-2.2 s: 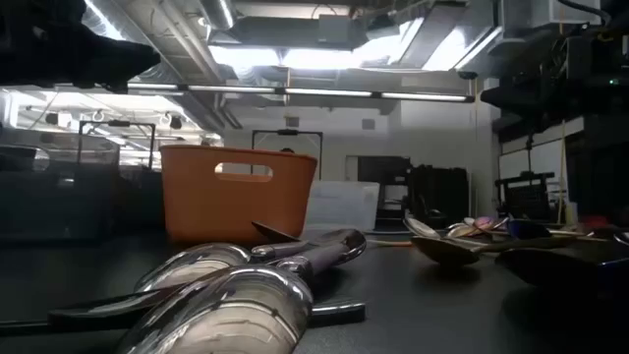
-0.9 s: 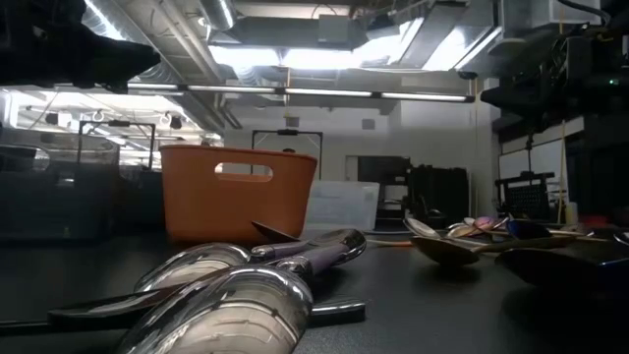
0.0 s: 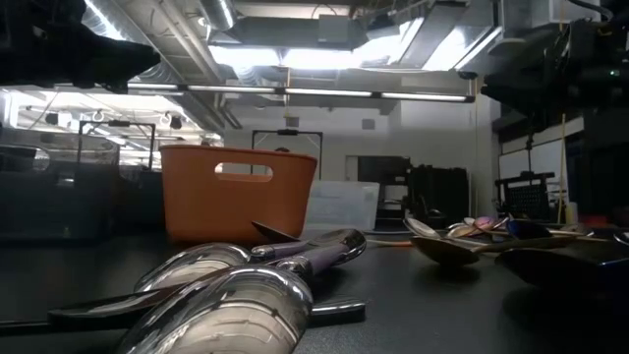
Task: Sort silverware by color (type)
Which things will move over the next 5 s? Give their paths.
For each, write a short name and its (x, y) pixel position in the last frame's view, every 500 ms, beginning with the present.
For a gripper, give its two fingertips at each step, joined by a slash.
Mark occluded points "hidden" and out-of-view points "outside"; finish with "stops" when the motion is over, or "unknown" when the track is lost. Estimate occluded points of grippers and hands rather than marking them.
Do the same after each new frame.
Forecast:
small pink-handled spoon: (466, 228) (466, 228) (466, 228) (466, 228) (466, 228) (466, 228) (466, 228) (465, 225) (411, 168) (351, 125) (335, 148)
robot's right gripper: (484, 82)/(482, 91) (499, 12)/(492, 30) (430, 72)/(430, 80) (413, 162)/(415, 162) (424, 216)/(424, 215) (431, 239)/(430, 237) (431, 238)/(431, 238) (427, 230)/(427, 230) (375, 162)/(375, 162) (323, 91)/(323, 91) (308, 131)/(308, 131)

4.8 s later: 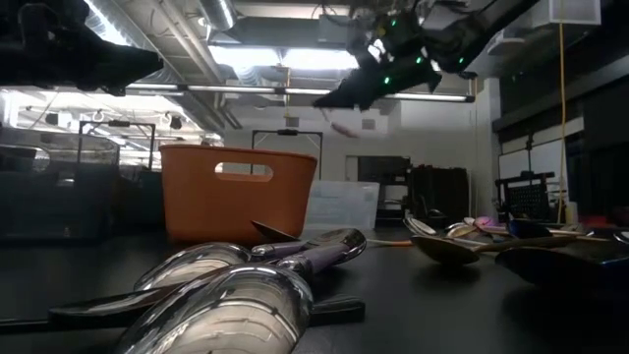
small pink-handled spoon: (336, 123) (335, 169) (338, 190) (340, 196) (330, 206) (327, 208) stops
robot's left gripper: (163, 63)/(159, 59) (163, 63)/(159, 59) (163, 63)/(159, 59) (163, 63)/(159, 59) (163, 62)/(159, 57) (160, 36)/(155, 29) (161, 31)/(157, 22) (189, 15)/(186, 5) outside (303, 17)/(304, 6) (305, 54)/(306, 46)
robot's right gripper: (312, 106)/(312, 106) (307, 163)/(307, 163) (316, 180)/(316, 180) (320, 186)/(320, 186) (319, 187)/(320, 185) (322, 148)/(323, 146) (344, 108)/(343, 108) (351, 105)/(347, 106) (366, 109)/(362, 111) (404, 119)/(395, 122) (386, 149)/(378, 152)

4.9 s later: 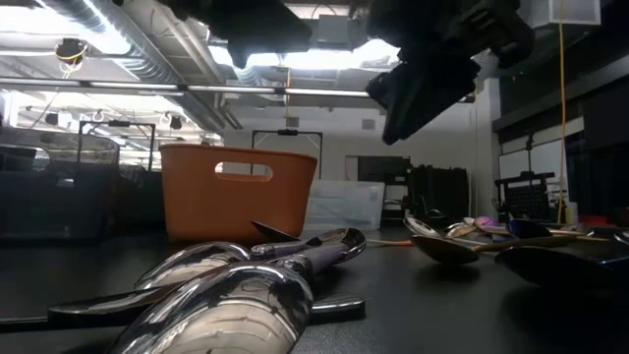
silver spoon with orange handle: (333, 239) (333, 239) (333, 239) (345, 229) (356, 220) (366, 204) (374, 212) (384, 227) (387, 233) stops
robot's left gripper: (309, 47)/(310, 38) (278, 86)/(275, 79) (276, 88)/(273, 82) (276, 88)/(274, 82) (277, 87)/(275, 80) (289, 74)/(288, 66) (293, 88)/(296, 78) (295, 92)/(298, 82) stops
robot's right gripper: (397, 139)/(387, 143) (377, 208)/(369, 208) (368, 243)/(361, 241) (364, 250)/(357, 248) (366, 244)/(365, 244) (393, 198)/(393, 198) (375, 155)/(375, 155) (378, 166)/(376, 166) (380, 217)/(375, 211) (380, 234)/(379, 231) (381, 243)/(379, 241)

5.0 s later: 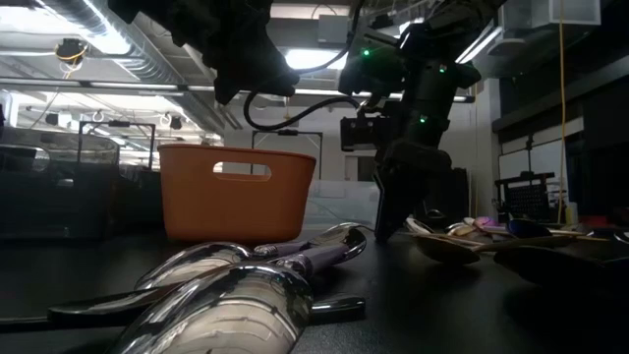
silver spoon with orange handle: (387, 233) (385, 233) (374, 188) (323, 118) (288, 64) (254, 29) (258, 32) (248, 28) (245, 27) (244, 25) (238, 29)
orange plastic basket: (236, 195) (236, 195) (236, 195) (222, 194) stops
robot's left gripper: (293, 93)/(296, 83) (281, 74)/(282, 63) (269, 59)/(270, 47) (258, 36)/(257, 22) (254, 44)/(254, 29) (250, 44)/(253, 28) (252, 44)/(255, 28) (250, 41)/(254, 24) (249, 43)/(254, 26) (252, 32)/(253, 30) (252, 33)/(252, 32)
robot's right gripper: (381, 243)/(379, 241) (379, 242)/(379, 242) (356, 189)/(356, 189) (319, 121)/(319, 121) (280, 87)/(280, 87) (245, 39)/(245, 39) (235, 24)/(235, 24) (227, 11)/(227, 11) stops

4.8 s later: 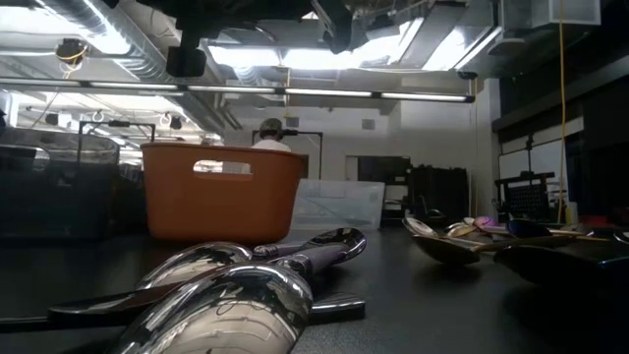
silver spoon with orange handle: (244, 24) (230, 37) (218, 64) hidden hidden hidden hidden hidden hidden hidden hidden
robot's left gripper: (252, 32)/(252, 32) (250, 40)/(250, 40) (256, 67)/(256, 67) (205, 135)/(205, 135) (160, 178)/(160, 178) (150, 185)/(154, 185) (155, 184)/(162, 182) (188, 140)/(193, 135) (209, 101)/(213, 95) (213, 94)/(215, 87) (213, 89)/(215, 82)
robot's right gripper: (227, 10)/(227, 10) (229, 11)/(223, 2) (285, 38)/(279, 31) (377, 89)/(372, 87) (352, 127)/(350, 125) (327, 113)/(326, 112) (321, 107)/(321, 106) (362, 136)/(362, 136) (380, 138)/(385, 143) (395, 140)/(402, 143) (442, 218)/(451, 219)

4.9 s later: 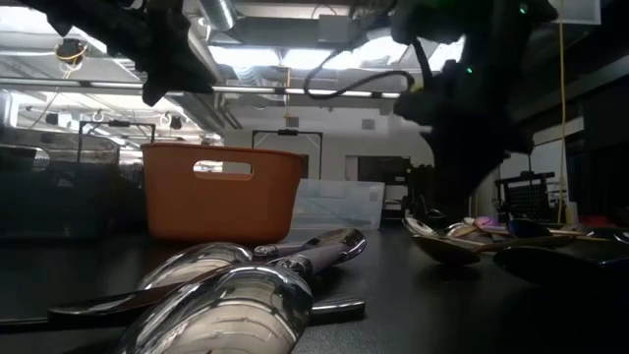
silver spoon with coral-red handle: (460, 235) (459, 236) (458, 237) (456, 238) (454, 233) (442, 202) (403, 150) (348, 95) (329, 62) (322, 50) (320, 48)
robot's left gripper: (213, 90)/(215, 82) (213, 89)/(215, 82) (213, 89)/(215, 82) (213, 89)/(215, 82) (213, 89)/(215, 82) (213, 89)/(215, 82) (213, 89)/(215, 82) (213, 89)/(215, 82) (213, 89)/(215, 82) (213, 90)/(216, 81) (222, 74)/(225, 65)
robot's right gripper: (440, 208)/(449, 209) (440, 228)/(449, 230) (440, 248)/(449, 249) (443, 249)/(445, 249) (439, 243)/(439, 243) (421, 199)/(421, 199) (379, 145)/(379, 145) (333, 88)/(333, 88) (319, 58)/(319, 58) (314, 50)/(314, 50) (314, 50)/(314, 50)

